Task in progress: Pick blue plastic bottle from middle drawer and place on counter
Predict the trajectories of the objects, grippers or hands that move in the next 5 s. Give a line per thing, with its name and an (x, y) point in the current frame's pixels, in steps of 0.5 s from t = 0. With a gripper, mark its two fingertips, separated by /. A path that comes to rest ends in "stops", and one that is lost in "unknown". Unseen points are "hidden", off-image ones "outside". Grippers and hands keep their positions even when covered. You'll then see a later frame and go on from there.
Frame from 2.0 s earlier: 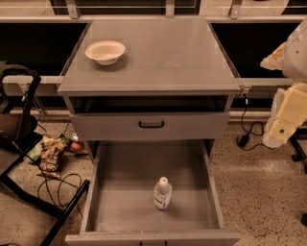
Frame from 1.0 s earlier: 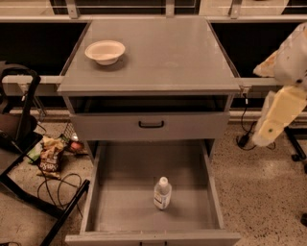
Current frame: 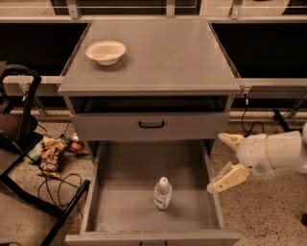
white gripper with yellow fingers: (209, 190)/(219, 136) (199, 190)/(214, 141) (196, 191)/(213, 143) (188, 194)/(203, 148) (176, 198)/(190, 155) (169, 211)/(178, 167) (162, 220)/(169, 174) (156, 218)/(162, 174) (150, 210)/(156, 174) (149, 203)/(153, 179) (149, 201)/(153, 180)

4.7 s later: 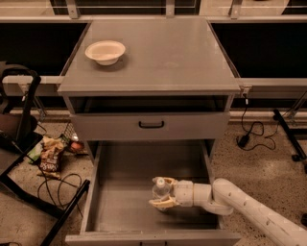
clear plastic water bottle: (162, 194) (162, 193) (167, 181) (177, 159) (190, 126) (195, 107) (199, 88) (198, 63) (191, 46) (191, 42) (189, 29)
white gripper with yellow fingers: (149, 202)/(153, 180) (150, 200)/(153, 180) (155, 187)/(159, 169) (165, 164)/(169, 145) (177, 129)/(182, 111) (180, 110)/(186, 92) (184, 90)/(190, 74) (182, 65)/(190, 49) (173, 48)/(181, 33) (173, 43)/(182, 29) (171, 29)/(180, 18)

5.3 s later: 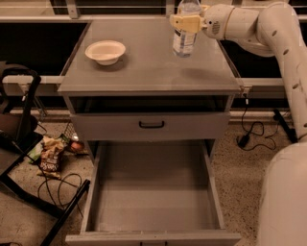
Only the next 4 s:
clear plastic water bottle: (187, 21) (186, 27) (183, 37) (184, 37) (184, 37) (172, 36) (138, 32) (131, 31) (132, 32)
white gripper with yellow fingers: (170, 20)/(179, 10) (171, 24)/(180, 15) (169, 31)/(178, 22) (170, 32)/(178, 23) (170, 32)/(178, 23) (169, 33)/(181, 22) (165, 38)/(192, 21) (172, 31)/(200, 14) (191, 13)/(220, 0)

